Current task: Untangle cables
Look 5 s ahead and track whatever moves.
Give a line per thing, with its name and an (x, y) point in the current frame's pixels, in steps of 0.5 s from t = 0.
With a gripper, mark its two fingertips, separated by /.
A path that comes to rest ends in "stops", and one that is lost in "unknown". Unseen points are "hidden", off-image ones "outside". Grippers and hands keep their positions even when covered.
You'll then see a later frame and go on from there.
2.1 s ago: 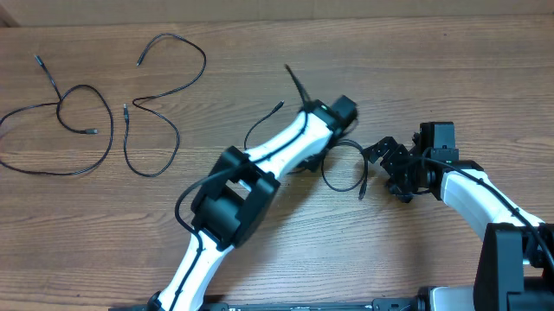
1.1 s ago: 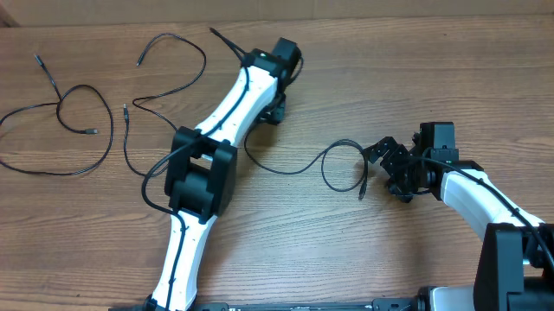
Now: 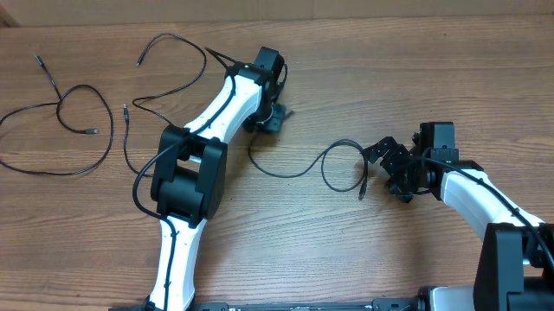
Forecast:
black looped USB cable: (320, 162) (322, 163) (324, 164) (324, 165) (323, 166) (304, 162) (276, 156) (271, 155) stops
robot's left gripper: (267, 131)/(274, 132) (305, 148)/(318, 154) (307, 154)/(323, 162) (320, 146)/(344, 160) (320, 144)/(332, 151) (299, 142)/(299, 142) (261, 135)/(261, 135) (241, 136)/(265, 136) (250, 141)/(275, 146) (254, 148)/(261, 149) (250, 148)/(265, 151)

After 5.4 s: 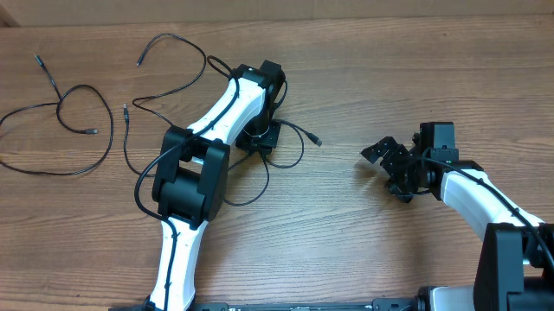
robot's left gripper: (250, 151)/(263, 154) (238, 156)/(273, 162) (241, 162)/(265, 166) (249, 163)/(258, 164) (249, 162)/(259, 164) (249, 162)/(258, 164) (250, 163)/(257, 164) (248, 163)/(258, 164) (248, 163)/(258, 164) (242, 161)/(263, 164) (242, 157)/(265, 161)

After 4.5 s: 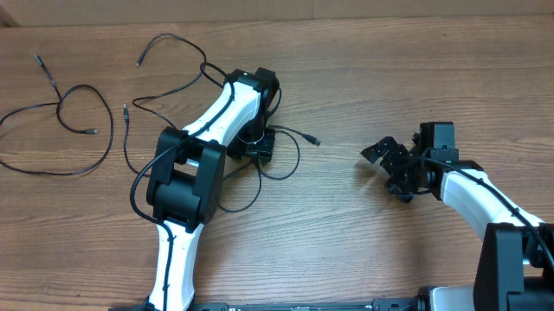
black looped USB cable: (261, 164) (261, 164) (261, 164) (263, 165) (263, 165) (269, 164) (267, 159) (228, 141) (192, 133) (166, 134) (158, 138)
robot's left gripper: (242, 161)/(263, 164) (242, 157)/(265, 161) (252, 155)/(256, 156) (253, 155)/(253, 155) (253, 155)/(253, 155) (257, 154)/(258, 154) (262, 144)/(262, 144) (215, 105)/(215, 104) (174, 107)/(174, 107) (124, 116)/(124, 116) (116, 129)/(129, 115)

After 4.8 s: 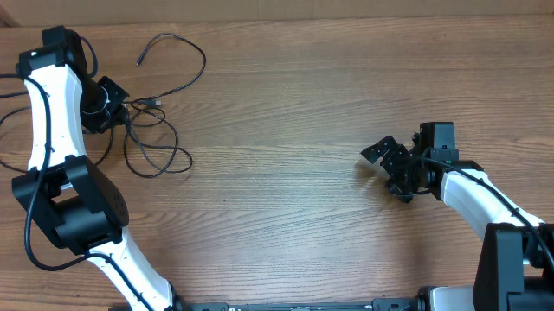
robot's left gripper: (122, 123)/(124, 121) (109, 138)/(136, 106) stops
robot's right gripper: (366, 155)/(388, 183) (366, 155)/(388, 183) (366, 155)/(388, 183) (366, 155)/(388, 183) (366, 155)/(388, 183) (366, 155)/(388, 183) (366, 155)/(388, 183) (366, 155)/(388, 183) (368, 153)/(391, 181) (381, 129)/(403, 155) (396, 123)/(418, 143)

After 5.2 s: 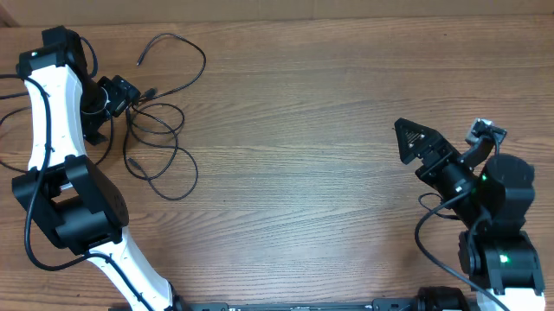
robot's right gripper: (401, 124)/(423, 142) (398, 124)/(421, 144) (401, 136)/(424, 154) (405, 142)/(428, 158) (408, 152)/(431, 162) (390, 175)/(413, 182) (385, 195)/(409, 206) (389, 199)/(412, 206) (395, 188)/(416, 186) (407, 205)/(449, 168) (392, 200)/(444, 166)

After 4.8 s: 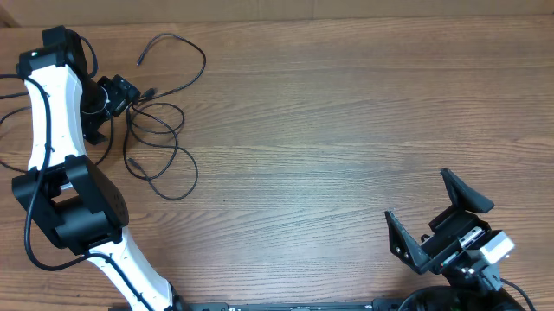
robot's right gripper: (393, 206)/(444, 169) (388, 191)/(438, 163) (388, 185)/(437, 162) (373, 187)/(413, 171) stops

